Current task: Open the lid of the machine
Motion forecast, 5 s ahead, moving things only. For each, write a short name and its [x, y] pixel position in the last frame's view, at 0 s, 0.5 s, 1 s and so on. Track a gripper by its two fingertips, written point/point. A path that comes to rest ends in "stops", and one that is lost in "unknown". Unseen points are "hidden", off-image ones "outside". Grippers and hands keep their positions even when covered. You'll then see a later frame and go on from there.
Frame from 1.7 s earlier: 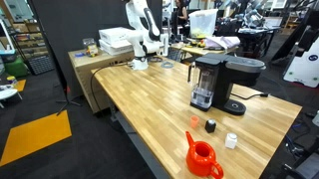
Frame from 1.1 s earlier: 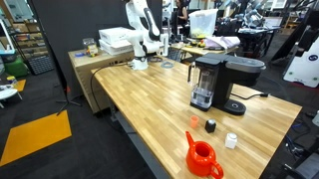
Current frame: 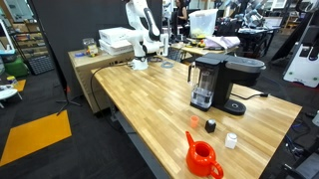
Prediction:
black robot gripper: [294, 58]/[314, 58] [293, 58]/[313, 58] [292, 57]/[311, 58] [292, 56]/[309, 57] [291, 56]/[308, 57] [290, 55]/[305, 55] [285, 52]/[297, 53] [281, 50]/[293, 53] [284, 52]/[297, 53] [290, 54]/[302, 54] [288, 54]/[299, 55]

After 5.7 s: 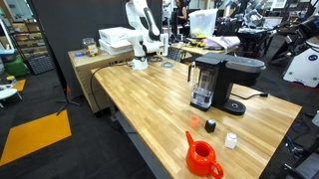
black robot gripper: [285, 56]/[294, 56] [288, 59]/[298, 60] [291, 62]/[302, 64] [291, 67]/[303, 69] [291, 68]/[303, 70] [289, 69]/[301, 71] [286, 71]/[298, 73] [284, 69]/[294, 71] [281, 67]/[289, 69] [278, 65]/[284, 67] [272, 67]/[276, 68]

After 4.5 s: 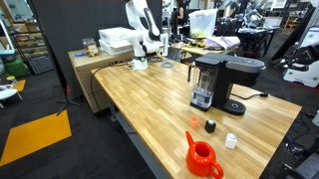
coffee machine lid with silver handle: [245, 64] [245, 64] [245, 64] [245, 64] [245, 64] [245, 64] [245, 64] [245, 64] [243, 61] [244, 58] [242, 58]
black robot gripper: [278, 65]/[284, 67] [271, 67]/[276, 69] [266, 67]/[270, 69] [266, 68]/[270, 70] [267, 68]/[271, 70] [265, 68]/[269, 70] [263, 68]/[267, 70] [263, 67]/[266, 69] [261, 62]/[264, 64] [261, 52]/[264, 54] [258, 51]/[261, 53]

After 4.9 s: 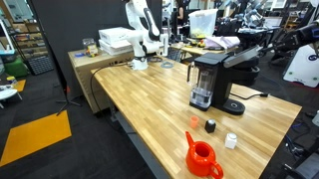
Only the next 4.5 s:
coffee machine lid with silver handle: [242, 58] [238, 60] [236, 60] [233, 61] [231, 57] [230, 52] stops
black coffee machine: [222, 82] [218, 83] [217, 84] [215, 83] [216, 83] stops
black robot gripper: [259, 50]/[262, 52] [254, 53]/[257, 55] [252, 54]/[255, 56] [249, 61]/[252, 63] [244, 49]/[248, 52] [239, 37]/[243, 39] [264, 40]/[267, 42] [282, 43]/[285, 45] [294, 45]/[297, 47] [306, 47]/[309, 49]

